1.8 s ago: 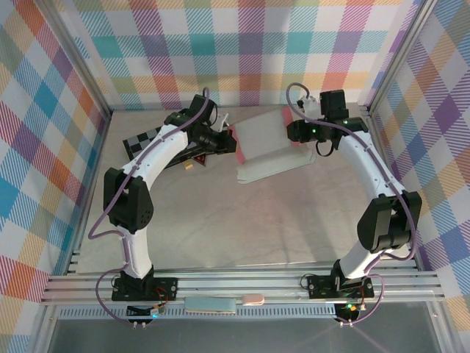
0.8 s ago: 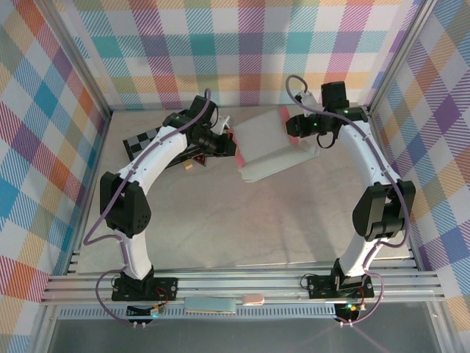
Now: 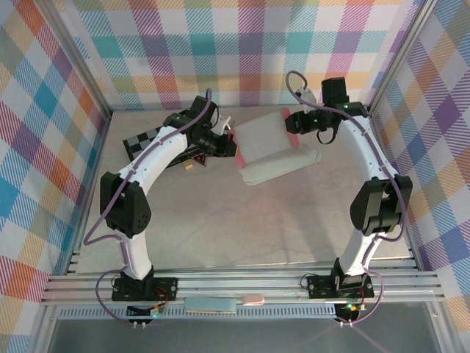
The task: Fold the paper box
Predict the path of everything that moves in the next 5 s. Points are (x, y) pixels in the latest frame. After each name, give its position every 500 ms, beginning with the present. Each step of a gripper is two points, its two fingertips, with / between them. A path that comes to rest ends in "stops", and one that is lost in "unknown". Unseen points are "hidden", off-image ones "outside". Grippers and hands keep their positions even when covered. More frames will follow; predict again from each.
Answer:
pink and white paper box: (272, 146) (271, 150) (269, 157) (270, 158) (267, 167) (263, 177) (259, 183) (256, 187) (255, 191) (254, 195) (253, 195)
robot's left gripper: (236, 155)/(236, 155) (235, 156)/(235, 156) (233, 162)/(233, 162) (234, 162)/(234, 162) (234, 164)/(234, 164) (231, 170)/(231, 170) (226, 192)/(226, 192) (225, 193)/(225, 193) stops
robot's right gripper: (285, 125)/(291, 124) (288, 128)/(288, 128) (285, 138)/(288, 137) (284, 141)/(289, 139) (281, 145)/(288, 143) (280, 154)/(283, 154) (276, 177)/(281, 177) (274, 182)/(279, 181) (277, 182)/(277, 182) stops

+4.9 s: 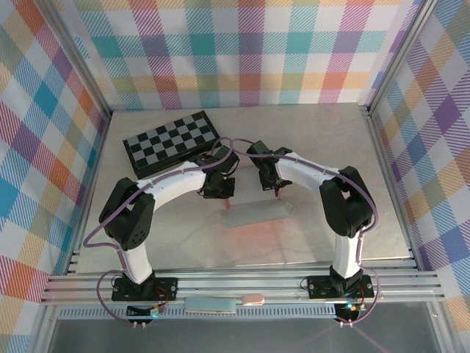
pink and white paper box: (254, 196) (251, 191) (251, 187) (250, 190) (249, 190) (250, 189) (249, 191) (247, 192) (246, 191) (245, 191) (248, 198)
robot's left gripper: (224, 194)/(224, 194) (222, 191)/(226, 191) (223, 189)/(223, 189) (219, 189)/(222, 189) (218, 185)/(224, 184) (224, 185)/(226, 185) (222, 187)/(222, 187) (217, 189)/(219, 188) (217, 189)/(218, 189) (215, 190)/(215, 190) (211, 187)/(222, 185)

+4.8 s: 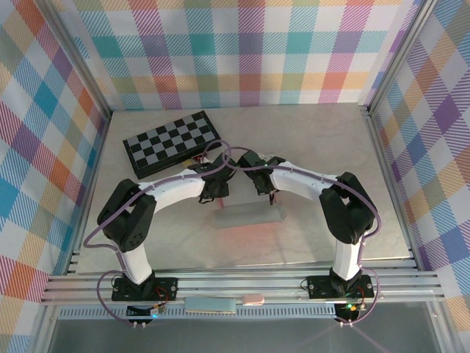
pink and white paper box: (248, 198) (248, 199) (249, 197) (252, 195) (257, 193) (262, 187) (275, 172) (272, 170) (266, 169) (265, 158) (267, 158)
robot's left gripper: (209, 190)/(219, 189) (215, 187)/(224, 185) (221, 190)/(221, 190) (214, 191)/(225, 189) (216, 182)/(228, 179) (206, 164)/(218, 159) (198, 161)/(210, 155) (190, 165)/(203, 159) (191, 170)/(203, 164) (198, 169)/(211, 165) (203, 172)/(215, 167)
robot's right gripper: (274, 184)/(274, 184) (275, 185)/(275, 185) (276, 186)/(276, 186) (279, 187)/(279, 187) (281, 189)/(282, 188) (292, 189)/(292, 189) (303, 191)/(303, 191) (282, 201)/(282, 201) (269, 198)/(269, 208) (276, 172)/(275, 187) (268, 127)/(281, 140)

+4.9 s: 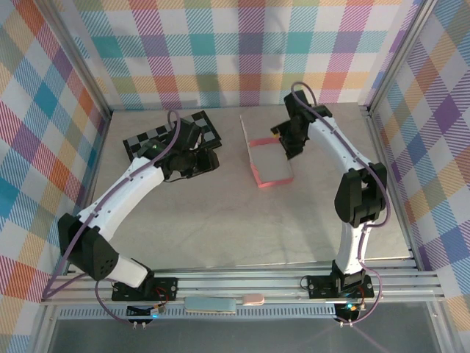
pink and white paper box: (267, 158) (267, 158) (267, 161) (269, 169) (272, 179) (275, 187) (275, 186) (275, 186) (274, 185) (274, 181) (270, 178)
robot's left gripper: (202, 169)/(214, 164) (205, 175)/(215, 172) (204, 176)/(214, 173) (205, 177)/(215, 174) (207, 178)/(218, 175) (211, 180)/(223, 178) (230, 170)/(241, 170) (240, 165)/(250, 167) (243, 167)/(250, 168) (246, 166)/(247, 166) (243, 164)/(243, 164)
robot's right gripper: (276, 138)/(285, 154) (234, 136)/(248, 138) (244, 143)/(249, 144) (269, 145)/(269, 145) (275, 151)/(275, 152) (277, 148)/(281, 160) (311, 145)/(323, 154) (308, 172)/(320, 175) (303, 171)/(310, 171) (303, 169)/(305, 169) (298, 167)/(298, 167)

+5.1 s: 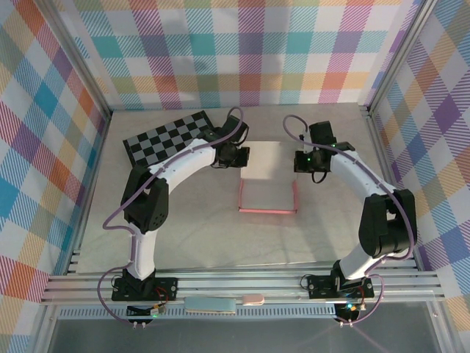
pink and white paper box: (269, 177) (258, 162) (253, 153) (251, 151) (253, 155) (256, 158) (258, 158) (259, 159) (259, 160) (259, 163) (260, 169)
robot's left gripper: (242, 162)/(242, 162) (231, 148)/(231, 148) (228, 139)/(228, 139) (227, 145)/(228, 145) (230, 150)/(230, 150) (233, 153)/(233, 153) (232, 153)/(232, 153) (233, 154)/(233, 154) (233, 154)/(233, 154) (234, 155)/(234, 155) (227, 166)/(235, 165)
robot's right gripper: (297, 166)/(297, 166) (283, 150)/(283, 150) (277, 143)/(277, 143) (276, 148)/(276, 148) (279, 154)/(280, 154) (278, 158)/(287, 162) (285, 153)/(294, 164) (276, 130)/(278, 146) (273, 136)/(274, 148) (276, 151)/(276, 156) (277, 159)/(277, 160)

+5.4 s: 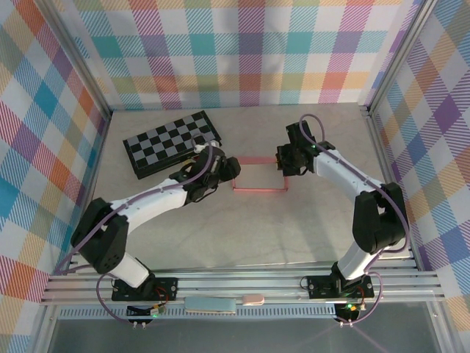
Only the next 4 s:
robot's left gripper: (221, 170)/(235, 165) (223, 164)/(234, 156) (232, 171)/(239, 165) (237, 169)/(239, 167) (237, 170)/(239, 168) (234, 173)/(238, 171) stops
robot's right gripper: (277, 162)/(278, 164) (277, 166)/(278, 168) (277, 168)/(277, 170) (277, 170)/(277, 171) (278, 161)/(284, 176) (293, 151)/(301, 161) (277, 169)/(285, 176) (278, 174)/(285, 181) (278, 175)/(280, 177)

